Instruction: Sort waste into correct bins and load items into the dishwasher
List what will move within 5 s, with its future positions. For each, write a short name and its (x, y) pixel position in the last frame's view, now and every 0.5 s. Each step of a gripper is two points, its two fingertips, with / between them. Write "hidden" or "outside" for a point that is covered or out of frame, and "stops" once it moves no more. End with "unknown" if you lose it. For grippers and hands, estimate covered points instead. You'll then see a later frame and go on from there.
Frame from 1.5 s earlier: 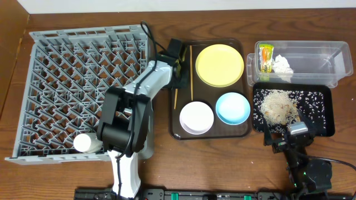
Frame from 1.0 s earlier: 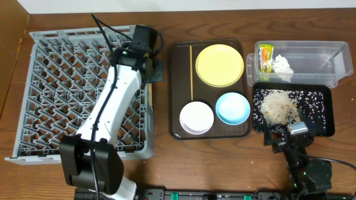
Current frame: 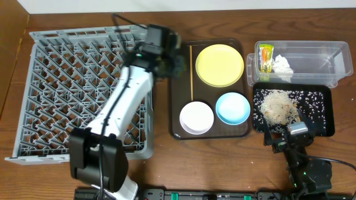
wooden chopstick: (191, 73) (189, 76) (187, 78) (185, 80) (146, 78) (137, 82) hidden (139, 80) (139, 80) hidden hidden
pinkish white bowl: (196, 118) (196, 118) (196, 118) (196, 118) (196, 118) (196, 118) (196, 118) (196, 117) (193, 111) (174, 86) (149, 77)
left gripper: (166, 73)/(178, 76) (171, 78)/(180, 80) (176, 83)/(183, 84) (181, 88)/(185, 89) (145, 86)/(149, 86) (135, 89)/(139, 89) (156, 98)/(167, 99) (176, 115)/(185, 116) (177, 110)/(181, 111) (157, 89)/(162, 90) (134, 79)/(139, 82)

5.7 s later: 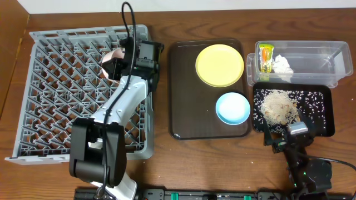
pinkish white bowl: (115, 64) (120, 70) (127, 75) (131, 79) (132, 83) (134, 86) stops
light blue bowl: (233, 108) (233, 108) (233, 108) (231, 109) (229, 110) (227, 111) (205, 111) (166, 111) (127, 111) (111, 110) (116, 110)
left gripper: (103, 67)/(109, 72) (111, 67)/(117, 74) (121, 68)/(127, 76) (141, 76)/(146, 83) (169, 91)/(174, 95) (197, 105)/(201, 107) (189, 111)/(194, 113) (151, 110)/(157, 115) (113, 109)/(119, 117) (98, 110)/(104, 118) (103, 111)/(108, 119)

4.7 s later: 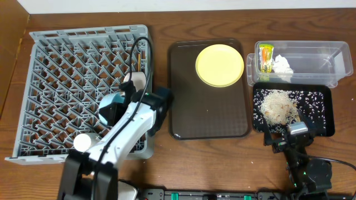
light blue bowl: (113, 109) (118, 111) hidden hidden hidden hidden hidden (142, 110) stops
left gripper: (100, 111)/(106, 118) (105, 112)/(110, 119) (107, 128)/(116, 118) (147, 126)/(153, 128) (143, 126)/(149, 128) (145, 125)/(153, 127) (150, 127)/(162, 129) (178, 105)/(191, 105) (196, 79)/(208, 79) (196, 79)/(206, 79) (194, 68)/(200, 67)

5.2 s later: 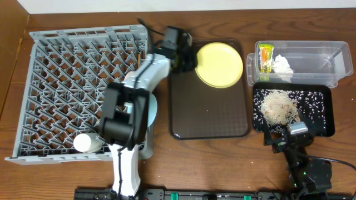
yellow plate: (219, 65) (166, 42) (112, 60) (84, 76) (83, 81) (88, 81) (89, 82) (89, 79) (88, 75) (85, 76) (83, 77)
left gripper: (193, 64)/(197, 63) (136, 50)/(140, 48) (82, 72)/(86, 70) (60, 85)/(64, 82) (64, 84)/(68, 81) (67, 83)/(73, 80) (64, 87)/(69, 83) (65, 90)/(69, 85) (66, 90)/(69, 86) (68, 89)/(73, 85) (71, 88)/(76, 83)

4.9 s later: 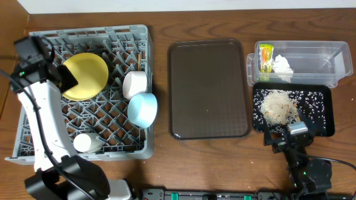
yellow plate: (83, 77) (83, 77) (84, 74) (88, 66) (78, 67) (85, 75) (99, 81) (102, 82) stops
left gripper: (71, 88)/(76, 83) (73, 88)/(78, 84) (77, 90)/(81, 85) (80, 93)/(84, 88) (64, 90)/(69, 86) (72, 90)/(78, 86) (93, 91)/(98, 87) (97, 104)/(106, 99) (98, 113)/(112, 99) (103, 111)/(117, 94) (114, 123)/(127, 111)

